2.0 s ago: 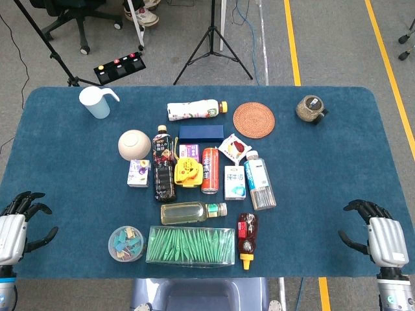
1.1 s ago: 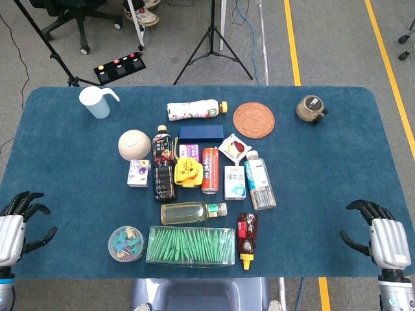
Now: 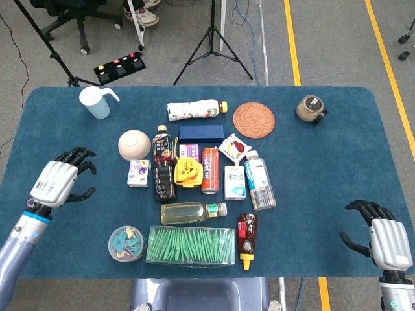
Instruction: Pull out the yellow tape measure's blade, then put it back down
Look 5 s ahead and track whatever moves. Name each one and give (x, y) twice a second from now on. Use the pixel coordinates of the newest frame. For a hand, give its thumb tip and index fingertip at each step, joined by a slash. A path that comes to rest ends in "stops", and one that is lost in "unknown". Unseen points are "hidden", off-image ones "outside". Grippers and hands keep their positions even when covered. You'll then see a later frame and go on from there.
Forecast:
yellow tape measure: (186, 169) (186, 169) (186, 169) (186, 169) (186, 169) (190, 170) (192, 171) (192, 171) (192, 168) (191, 165) (191, 162)
left robot hand: (95, 189)/(95, 173) (132, 174)/(144, 139) (158, 172)/(174, 139) (170, 171)/(188, 141) (181, 178)/(198, 146) (189, 181)/(206, 150) (190, 182)/(209, 151) (191, 181)/(207, 155) (192, 179)/(203, 157) (191, 177)/(202, 155) (189, 173)/(204, 153)
right robot hand: (340, 232)/(346, 207) (341, 231)/(346, 207) (349, 233)/(355, 208) (351, 233)/(359, 209) (355, 234)/(362, 209) (358, 235)/(366, 210) (361, 235)/(368, 210) (362, 235)/(370, 210) (362, 236)/(371, 211) (359, 233)/(367, 209) (338, 224)/(344, 198)

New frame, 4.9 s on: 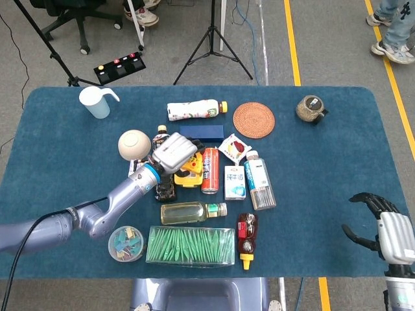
yellow tape measure: (190, 161) (195, 164) (210, 163) (219, 163) (230, 163) (236, 162) (243, 163) stops
left robot hand: (189, 173)/(203, 152) (191, 175)/(209, 155) (204, 174)/(224, 153) (213, 173)/(233, 152) (224, 174)/(245, 152) (231, 173)/(250, 151) (238, 175)/(256, 152) (242, 176)/(260, 153) (242, 177)/(260, 154) (241, 178)/(259, 155) (240, 178)/(256, 154)
right robot hand: (343, 225)/(350, 200) (307, 212)/(313, 182) (280, 207)/(289, 168) (268, 197)/(288, 166) (263, 188)/(288, 160) (255, 186)/(283, 157) (250, 183)/(279, 157) (249, 184)/(278, 157) (248, 182)/(278, 156) (248, 179)/(278, 155) (248, 178)/(278, 153)

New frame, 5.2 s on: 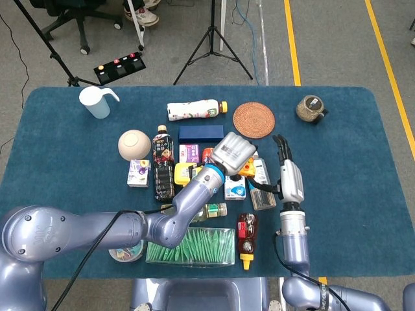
yellow tape measure: (243, 165) (242, 165) (241, 165) (239, 164) (235, 163) stops
left robot hand: (240, 178)/(255, 153) (239, 178)/(254, 153) (238, 177)/(252, 152) (235, 177)/(250, 151) (232, 176)/(247, 150) stops
right robot hand: (248, 178)/(278, 152) (248, 177)/(278, 152) (250, 176)/(281, 152) (254, 175)/(283, 152) (257, 174)/(285, 152) (264, 169)/(283, 150) (268, 168)/(272, 147) (269, 167)/(269, 157) (270, 167)/(270, 160) stops

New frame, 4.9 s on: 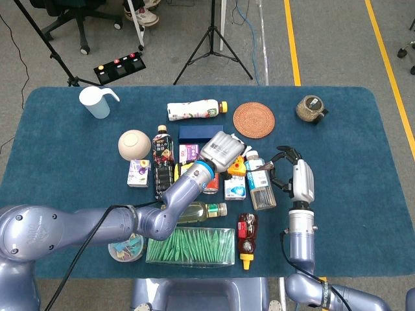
yellow tape measure: (233, 163) (228, 161) (219, 158) (211, 154) (207, 150) (206, 149) (202, 148) (193, 144) (184, 141) (182, 141) (186, 143)
left robot hand: (231, 177)/(244, 150) (226, 175)/(239, 148) (216, 171)/(228, 144) (208, 168)/(220, 139) (204, 164)/(215, 136) (203, 163)/(215, 135) (199, 161)/(211, 133) (191, 157)/(202, 130) (181, 154)/(192, 127) (179, 154)/(190, 127) (184, 156)/(196, 129)
right robot hand: (272, 168)/(271, 161) (276, 167)/(276, 160) (282, 167)/(283, 161) (288, 168)/(288, 162) (293, 169)/(293, 163) (296, 170)/(296, 165) (297, 171)/(298, 167) (300, 170)/(300, 166) (303, 170)/(303, 166) (305, 169)/(304, 166) (306, 170)/(300, 169)

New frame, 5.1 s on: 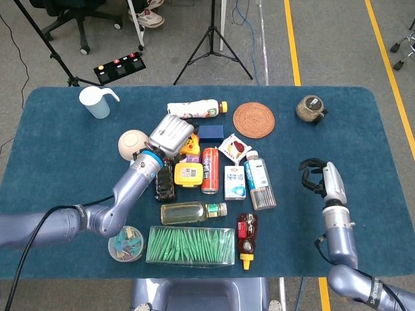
yellow tape measure: (187, 143) (191, 146) (173, 149) (164, 157) (178, 168) (178, 171) (182, 171) stops
left robot hand: (185, 156)/(197, 130) (190, 159)/(200, 132) (172, 163)/(181, 134) (163, 172)/(172, 143) (178, 181)/(187, 156) (175, 184)/(189, 159) (171, 181)/(187, 147) (144, 173)/(146, 138) (89, 176)/(87, 146) (54, 194)/(47, 172) (43, 211)/(34, 190)
right robot hand: (307, 170)/(300, 169) (301, 169)/(295, 168) (292, 169)/(292, 162) (289, 170)/(291, 157) (292, 170)/(294, 157) (294, 170)/(296, 157) (298, 169)/(300, 154) (304, 168)/(306, 154) (312, 174)/(314, 159) (327, 184)/(329, 168) (336, 197)/(337, 179)

